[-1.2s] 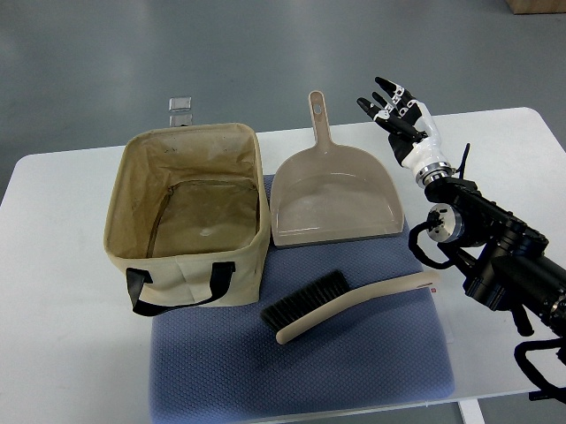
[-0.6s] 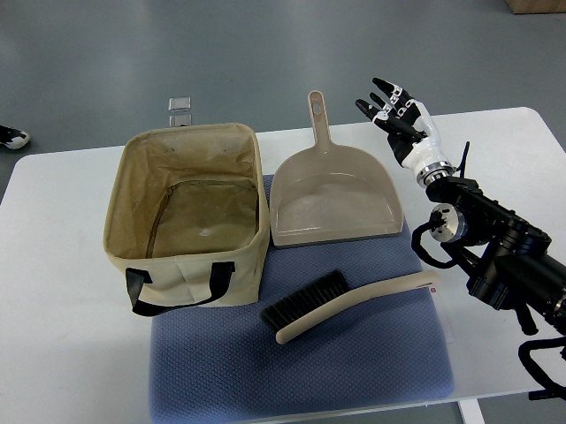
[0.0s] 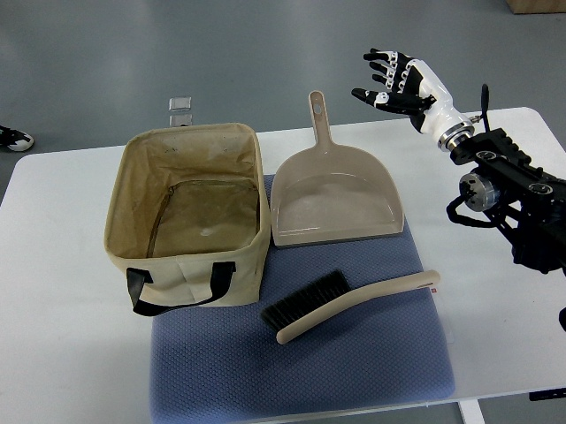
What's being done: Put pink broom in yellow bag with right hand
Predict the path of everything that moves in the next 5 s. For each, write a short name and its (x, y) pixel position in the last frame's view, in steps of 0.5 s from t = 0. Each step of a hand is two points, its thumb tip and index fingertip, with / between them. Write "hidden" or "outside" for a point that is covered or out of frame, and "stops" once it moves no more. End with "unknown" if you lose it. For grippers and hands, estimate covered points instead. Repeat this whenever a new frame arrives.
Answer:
pale pink hand broom with black bristles: (341, 302) (341, 302) (341, 302) (341, 302) (341, 302) (341, 302) (340, 302) (336, 301) (338, 309) (348, 272) (361, 204)
right white-and-black robot hand: (353, 92)/(364, 57) (360, 138)/(349, 109) (368, 184)/(334, 161) (383, 236)/(345, 213) (397, 280)/(360, 256) (399, 291)/(364, 266) (399, 299)/(365, 277) (391, 292)/(365, 278) (383, 287)/(363, 280) (391, 245)/(372, 239) (409, 179)/(389, 172)

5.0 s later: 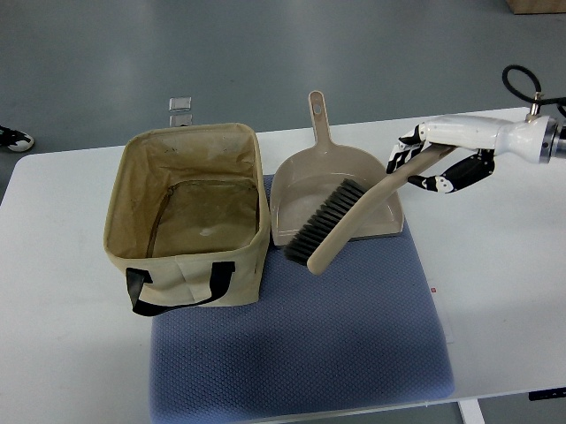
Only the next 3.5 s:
pale pink hand broom with black bristles: (361, 204) (303, 156) (227, 128) (183, 178) (194, 200) (202, 218) stops
right white-and-black robot hand: (409, 178)/(389, 171) (353, 129)/(333, 121) (275, 98)/(256, 90) (226, 148)/(209, 142) (235, 144)/(212, 123) (255, 133)/(232, 101) (317, 97)/(319, 69) (355, 75)/(371, 49)

